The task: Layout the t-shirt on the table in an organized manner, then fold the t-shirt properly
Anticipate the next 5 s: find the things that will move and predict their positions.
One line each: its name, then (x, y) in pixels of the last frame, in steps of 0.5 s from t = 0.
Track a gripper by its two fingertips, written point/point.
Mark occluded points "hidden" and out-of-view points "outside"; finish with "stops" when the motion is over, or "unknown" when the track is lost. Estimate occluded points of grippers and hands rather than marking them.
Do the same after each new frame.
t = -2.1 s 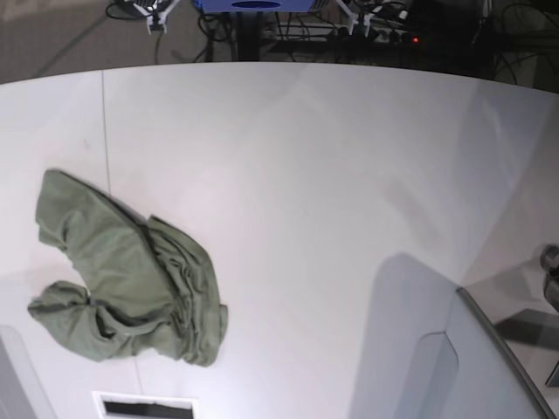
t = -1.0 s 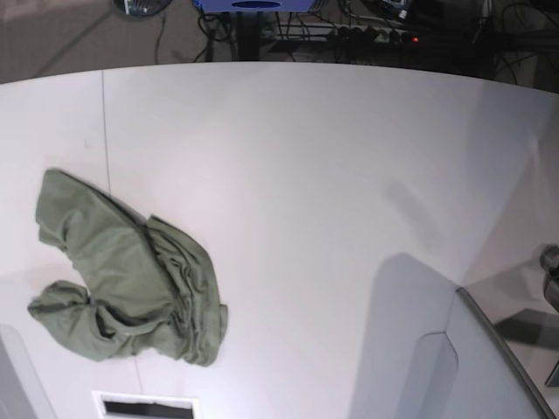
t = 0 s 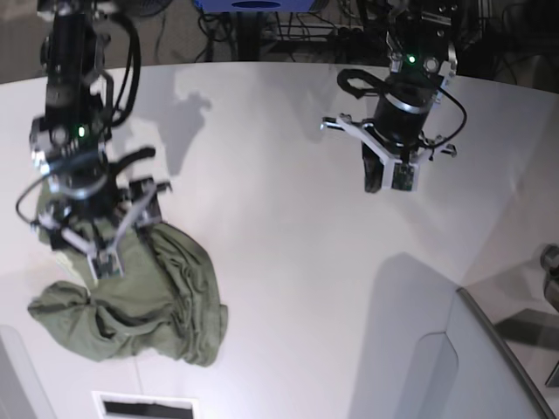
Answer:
green t-shirt: (129, 279) (129, 279) (129, 279) (128, 280) (125, 279) (122, 279) (122, 278) (131, 291) (161, 288) (203, 271) (222, 258)
robot's left gripper: (373, 189)/(373, 189) (419, 213)/(418, 213) (419, 192)/(417, 192) (419, 195)/(418, 194) (418, 201)/(417, 201) (418, 202)/(416, 202) (418, 208)/(417, 208) (416, 209)/(415, 209) (499, 234)/(498, 234) (488, 226)/(487, 225) (488, 227)/(487, 227)
robot's right gripper: (151, 244)/(106, 255) (197, 323)/(159, 330) (186, 309)/(159, 311) (165, 300)/(163, 300) (55, 266)/(54, 266) (10, 242)/(9, 241) (29, 244)/(28, 244) (84, 318)/(82, 318) (328, 251)/(326, 252) (344, 190)/(343, 191) (338, 143)/(314, 156)

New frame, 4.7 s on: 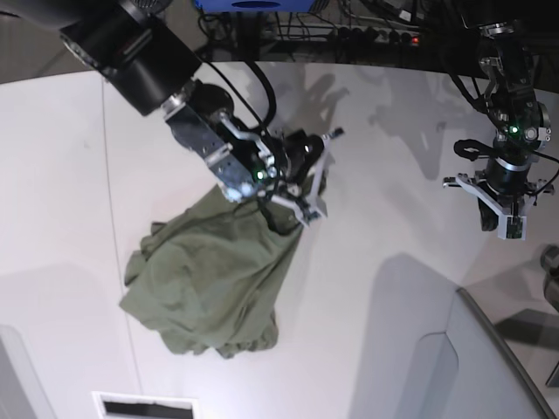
green t-shirt: (220, 264) (224, 254) (227, 245) (227, 245) (227, 245) (228, 246) (233, 245) (251, 234) (267, 212) (271, 207) (274, 203)
robot's left gripper: (490, 227)/(489, 227) (500, 221)/(499, 221) (493, 175)/(492, 175) (487, 180)/(486, 180) (487, 179)/(486, 179) (487, 179)/(486, 179) (487, 180)/(486, 180) (502, 206)/(501, 206) (516, 259)/(515, 259) (521, 233)/(520, 233) (465, 241)/(464, 240)
robot's right gripper: (319, 163)/(318, 164) (327, 210)/(292, 219) (227, 208)/(198, 198) (258, 222)/(227, 215) (252, 206)/(222, 198) (245, 202)/(241, 201) (309, 253)/(306, 253) (387, 212)/(385, 213) (400, 142)/(398, 143) (372, 181)/(344, 192) (282, 141)/(280, 141)

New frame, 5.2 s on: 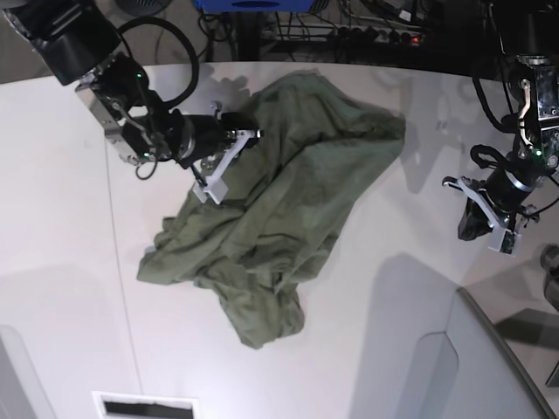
green t-shirt: (274, 203) (228, 208) (178, 220) (178, 220) (178, 220) (175, 231) (172, 238) (170, 244) stops
robot's left gripper: (465, 237)/(464, 237) (469, 238)/(469, 238) (469, 238)/(469, 238) (471, 235)/(471, 235) (450, 233)/(449, 233) stops
robot's right gripper: (257, 137)/(256, 137) (141, 184)/(140, 184) (80, 276)/(80, 276) (117, 277)/(116, 277) (97, 221)/(97, 221) (90, 201)/(89, 201) (78, 260)/(78, 259) (195, 309)/(148, 318) (201, 294)/(174, 298) (196, 288)/(194, 288) (150, 225)/(148, 225)

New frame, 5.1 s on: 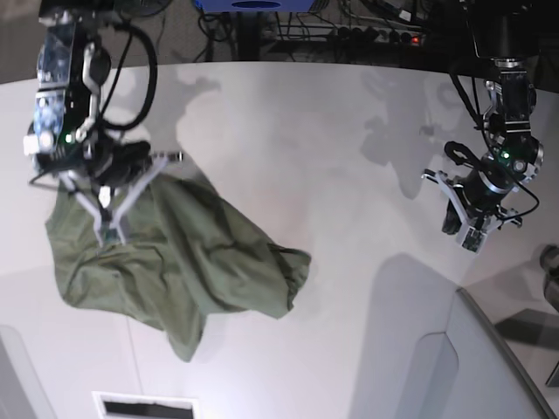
green t-shirt: (166, 244) (163, 229) (163, 223) (163, 223) (164, 223) (167, 228) (172, 223) (175, 218) stops
robot's left gripper: (449, 232)/(449, 232) (451, 240)/(450, 240) (477, 248)/(476, 248) (499, 205)/(498, 205) (498, 206)/(498, 206) (501, 221)/(501, 221) (501, 226)/(500, 225) (504, 219)/(503, 218) (503, 207)/(503, 207) stops
robot's right gripper: (150, 196)/(148, 196) (137, 123)/(135, 123) (158, 150)/(125, 147) (202, 259)/(171, 265) (201, 256)/(190, 257) (259, 298)/(258, 298) (274, 131)/(272, 133) (261, 224)/(231, 242) (264, 243)/(248, 250) (246, 233)/(219, 240) (265, 244)/(237, 252)

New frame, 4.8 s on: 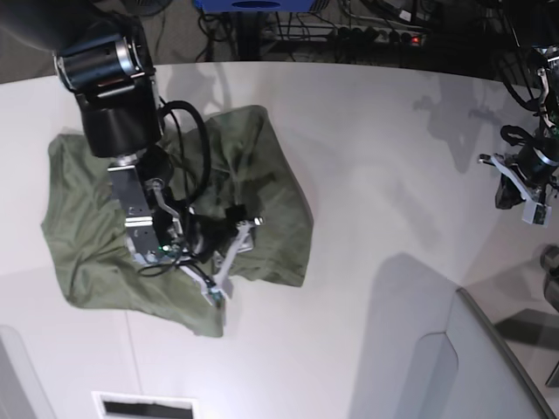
green t-shirt: (175, 218) (175, 219) (175, 219) (175, 219) (175, 219) (190, 209) (206, 199) (211, 196) (211, 196) (222, 189) (231, 179)
robot's left gripper: (503, 207)/(502, 207) (503, 207)/(502, 207) (504, 213)/(504, 213) (505, 213)/(505, 213) (505, 213)/(504, 213) (514, 218)/(513, 218) (512, 219)/(511, 219) (385, 217)/(385, 217) (331, 196)/(331, 196) (384, 173)/(383, 173) (419, 200)/(419, 200)
robot's right gripper: (252, 238)/(225, 245) (254, 246)/(250, 247) (361, 205)/(358, 208) (300, 245)/(268, 255) (253, 254)/(252, 254) (380, 192)/(379, 193) (406, 104)/(401, 113) (226, 250)/(225, 250) (131, 248)/(130, 248) (83, 224)/(82, 224) (82, 237)/(81, 237)

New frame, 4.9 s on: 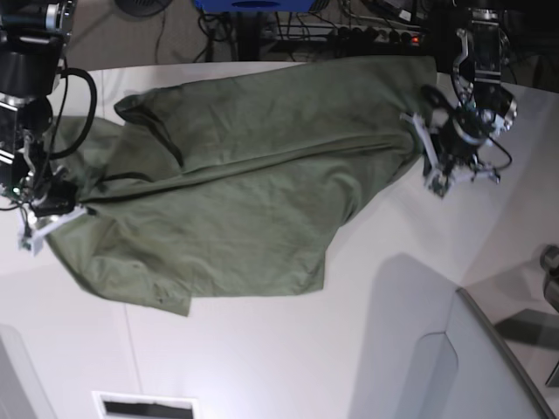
green t-shirt: (231, 179) (231, 179) (231, 179) (223, 179) (216, 180) (215, 180) (215, 180) (215, 180) (215, 180) (204, 179) (172, 175)
robot's left gripper: (425, 171)/(425, 171) (318, 212)/(318, 212) (311, 157)/(311, 157) (328, 159)/(328, 158) (348, 202)/(348, 202) (407, 231)/(407, 231) (508, 182)/(508, 182) (502, 185)/(502, 185) (502, 185)/(502, 185) (502, 185)/(501, 185) (477, 196)/(477, 196)
robot's right gripper: (74, 213)/(73, 213) (116, 257)/(115, 257) (83, 258)/(82, 258) (9, 255)/(2, 252) (124, 279)/(119, 279) (271, 274)/(257, 277) (296, 255)/(254, 262) (326, 242)/(286, 258) (311, 240)/(310, 240) (251, 242)/(250, 242) (177, 189)/(176, 189)

